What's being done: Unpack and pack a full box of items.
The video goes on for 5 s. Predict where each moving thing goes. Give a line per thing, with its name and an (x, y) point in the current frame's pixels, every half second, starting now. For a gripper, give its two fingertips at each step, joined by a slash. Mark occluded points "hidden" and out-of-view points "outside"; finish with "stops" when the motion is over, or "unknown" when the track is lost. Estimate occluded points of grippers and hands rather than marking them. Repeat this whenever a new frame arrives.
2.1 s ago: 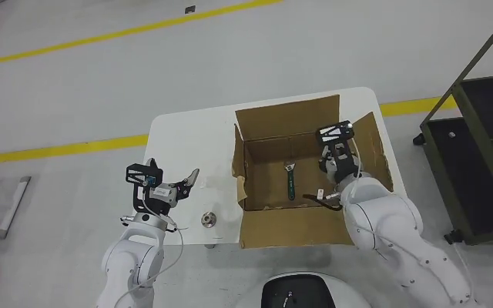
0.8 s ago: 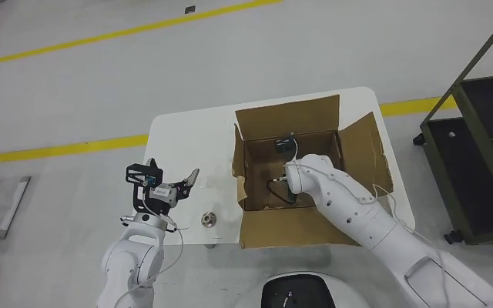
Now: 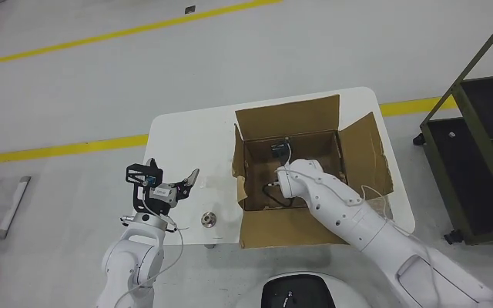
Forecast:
green-handled adjustable wrench: (290, 181) hidden hidden hidden hidden hidden hidden hidden (293, 150) (313, 134) (328, 127)
robot's right gripper: (274, 183)/(312, 175) (285, 180)/(302, 176) (283, 183)/(300, 180) (283, 185)/(299, 182) (286, 186)/(297, 184) (285, 182)/(290, 182) (279, 177)/(283, 176) (290, 167)/(294, 166) (290, 167)/(293, 166) (310, 137)/(313, 136) (321, 135)/(324, 135)

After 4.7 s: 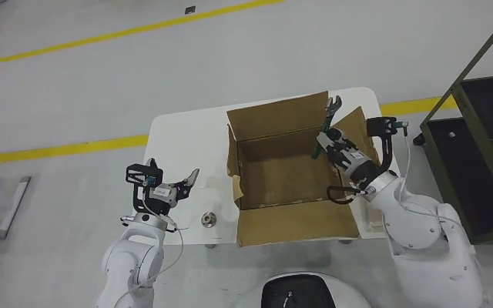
green-handled adjustable wrench: (327, 127) (329, 126) (368, 147) (407, 168) (416, 191) (399, 202) (394, 203) stops
robot's right gripper: (319, 135)/(322, 135) (322, 135)/(324, 135) (403, 128)/(406, 129) (420, 168)/(423, 169) (413, 196)/(417, 197) (396, 208)/(400, 208) (387, 206)/(403, 207) (407, 175)/(417, 176) (441, 133)/(442, 133) (433, 132)/(434, 132) (403, 126)/(403, 126)

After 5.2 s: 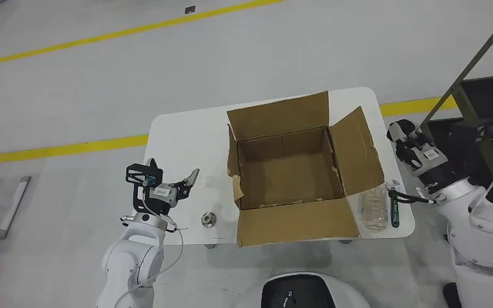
open cardboard box: (290, 169) (290, 169) (290, 169) (290, 169) (290, 169) (290, 169) (290, 169) (290, 169) (290, 169) (280, 168) (270, 167)
robot's left gripper: (150, 161)/(200, 171) (172, 136)/(222, 163) (223, 148)/(224, 149) (247, 146)/(248, 147) (244, 155)/(244, 155) (231, 157)/(231, 157) (211, 132)/(244, 156) (195, 130)/(243, 161) (180, 129)/(233, 155) (145, 134)/(203, 146) (184, 133)/(231, 161)
robot's right gripper: (391, 124)/(391, 124) (371, 129)/(371, 129) (371, 131)/(371, 131) (368, 135)/(369, 135) (370, 140)/(371, 140) (369, 144)/(370, 144) (371, 133)/(406, 129) (372, 139)/(419, 139) (363, 147)/(401, 152) (345, 153)/(351, 156) (335, 152)/(335, 152)

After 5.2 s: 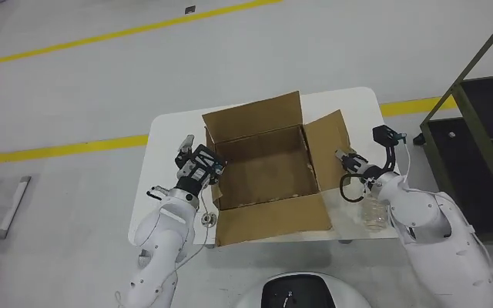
robot's left gripper: (185, 135)/(227, 163) (170, 140)/(208, 167) (165, 142)/(202, 169) (165, 145)/(201, 171) (167, 145)/(206, 170) (165, 133)/(211, 159) stops
robot's right gripper: (337, 152)/(337, 152) (340, 156)/(340, 156) (339, 157)/(340, 157) (340, 159)/(340, 159) (341, 158)/(343, 159) (357, 153)/(397, 159) (379, 178)/(432, 180) (374, 196)/(429, 195) (366, 206)/(419, 201) (359, 201)/(409, 200) (352, 203)/(398, 202)

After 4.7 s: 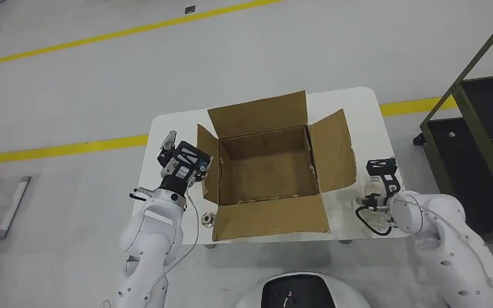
clear plastic bottle: (374, 202) (374, 202) (370, 200) (348, 185) (327, 169) (306, 154) (297, 152) (270, 160) (256, 167) (253, 170) (249, 175)
robot's right gripper: (355, 200)/(403, 199) (350, 204)/(396, 203) (359, 203)/(381, 203) (383, 155)/(399, 162) (328, 147)/(344, 147) (293, 156)/(310, 154) (285, 152)/(302, 151) (256, 161)/(272, 161) (245, 167)/(260, 166) (241, 172)/(256, 172) (238, 175)/(253, 175)

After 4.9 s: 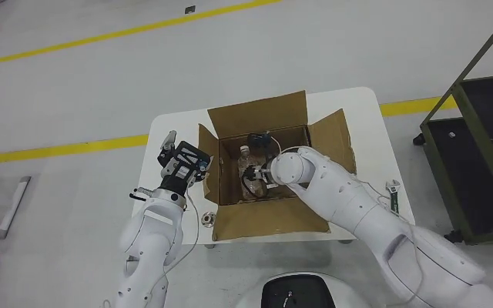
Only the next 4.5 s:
robot's right gripper: (239, 175)/(254, 175) (234, 176)/(255, 176) (224, 174)/(258, 173) (236, 150)/(262, 149) (306, 140)/(306, 140) (356, 151)/(356, 151) (368, 143)/(368, 143) (442, 180)/(442, 180) (430, 215)/(431, 215) (405, 207)/(419, 206)

